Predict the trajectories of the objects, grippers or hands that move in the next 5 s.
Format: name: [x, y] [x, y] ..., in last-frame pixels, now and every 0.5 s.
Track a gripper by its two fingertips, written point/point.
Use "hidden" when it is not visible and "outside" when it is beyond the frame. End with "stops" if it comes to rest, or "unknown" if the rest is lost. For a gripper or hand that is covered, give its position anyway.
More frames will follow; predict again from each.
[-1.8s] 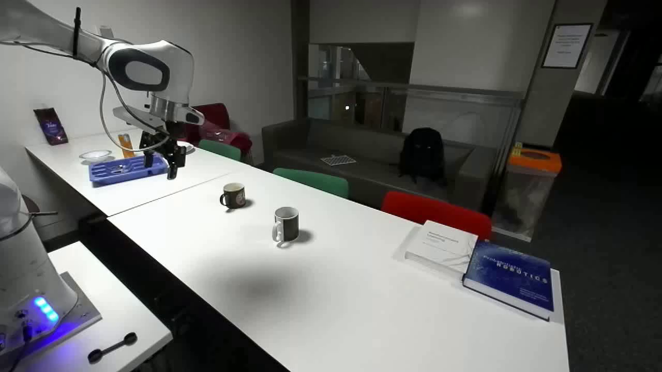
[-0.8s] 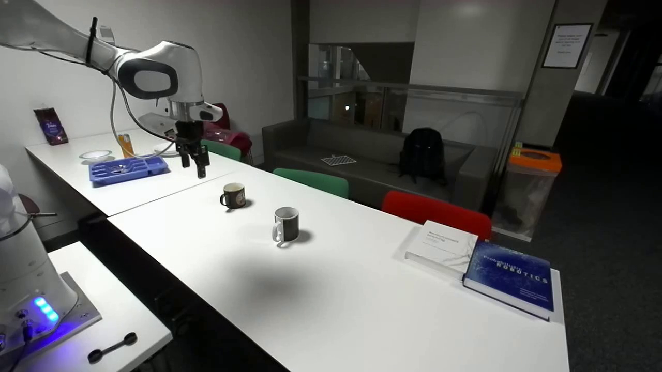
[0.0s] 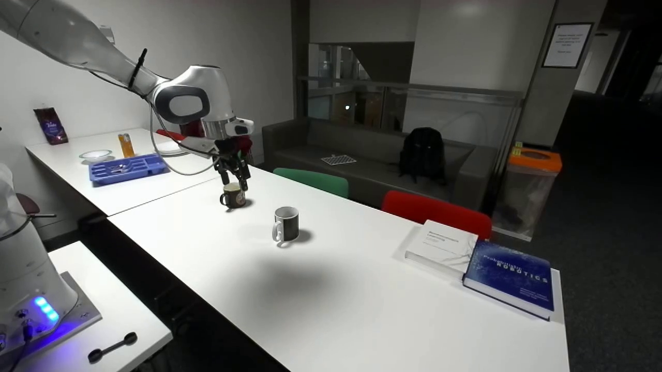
gripper: [245, 192]/[228, 185] [261, 182]/[244, 180] [276, 184]/[256, 186] [276, 191]/[255, 194] [274, 192]/[252, 195] [273, 195]/[251, 197] [278, 202]/[256, 204] [282, 210]/[260, 211] [281, 216]/[260, 216] [282, 219]/[262, 217] [286, 221]/[266, 220]

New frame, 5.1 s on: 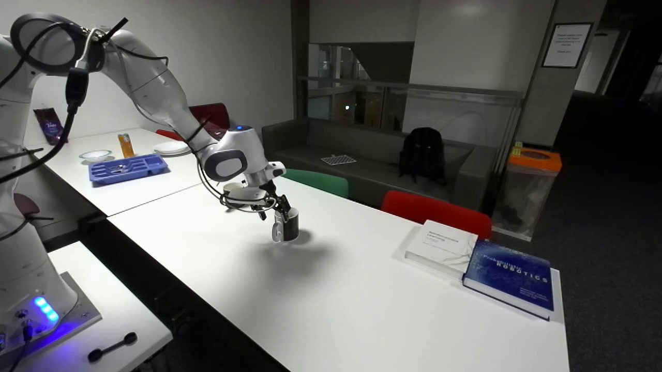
gripper: [286, 221]/[266, 220] [286, 221]/[266, 220] [286, 224]/[265, 222] [288, 227]/[268, 225] [292, 225]/[272, 223] [292, 228]/[272, 225] [289, 230]/[276, 228] [284, 233]/[280, 232] [286, 233]/[281, 233] [292, 232]/[276, 229] [295, 232]/[274, 228]

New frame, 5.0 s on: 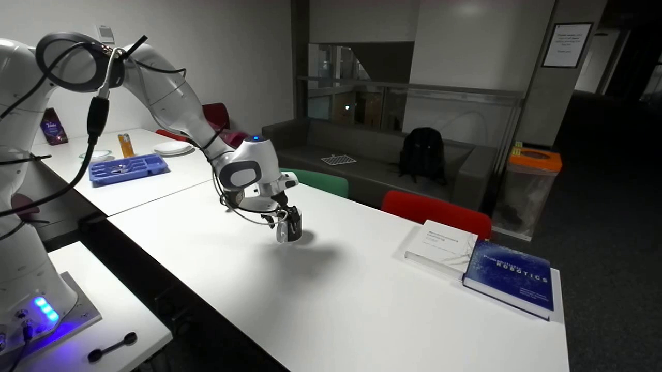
black and white mug: [290, 225] [290, 225] [290, 225] [290, 225] [291, 225] [291, 226] [290, 227] [290, 225] [290, 217] [291, 203] [292, 190]
gripper: [295, 232]/[274, 228] [295, 231]/[276, 228] [295, 228]/[277, 226] [292, 228]/[280, 227] [288, 227]/[283, 227] [287, 227]/[283, 227] [284, 230]/[280, 229] [285, 227]/[280, 226] [284, 221]/[280, 221] [288, 208]/[283, 208] [288, 191]/[283, 192]

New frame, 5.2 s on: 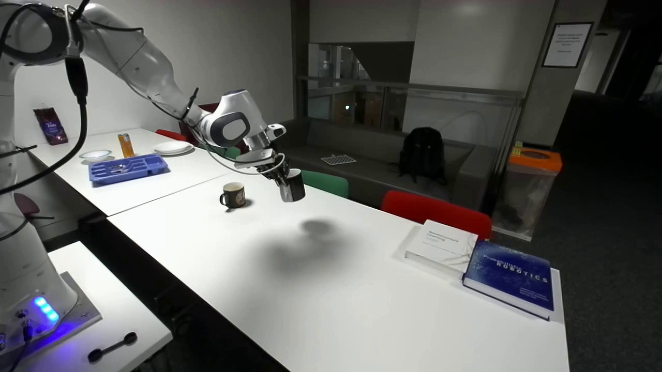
black and white mug: [292, 185] [288, 177] [283, 172] [277, 166] [271, 164] [268, 164] [267, 168] [267, 170] [268, 167] [267, 164] [266, 162]
gripper: [287, 186]/[283, 187] [285, 177]/[280, 178] [280, 172]/[276, 173] [275, 166]/[271, 167] [269, 163]/[264, 165] [267, 163]/[263, 164] [267, 163]/[263, 165] [266, 170]/[262, 172] [267, 167]/[263, 169] [264, 162]/[260, 165] [263, 160]/[260, 163]

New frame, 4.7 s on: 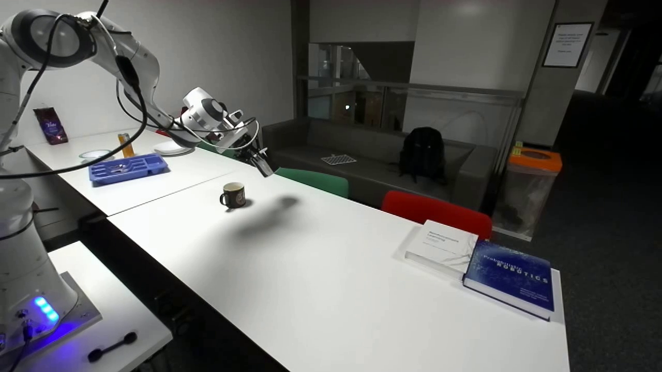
black and white mug: [266, 162] [266, 162] [264, 163] [258, 162] [254, 164] [254, 166] stops
gripper: [263, 161]/[260, 163] [262, 160]/[259, 163] [259, 159]/[257, 163] [253, 158]/[251, 161] [250, 159]/[248, 163] [251, 161]/[249, 165] [251, 161]/[249, 165] [250, 161]/[249, 165] [251, 162]/[250, 166] [249, 161]/[248, 165] [245, 161]/[245, 164]

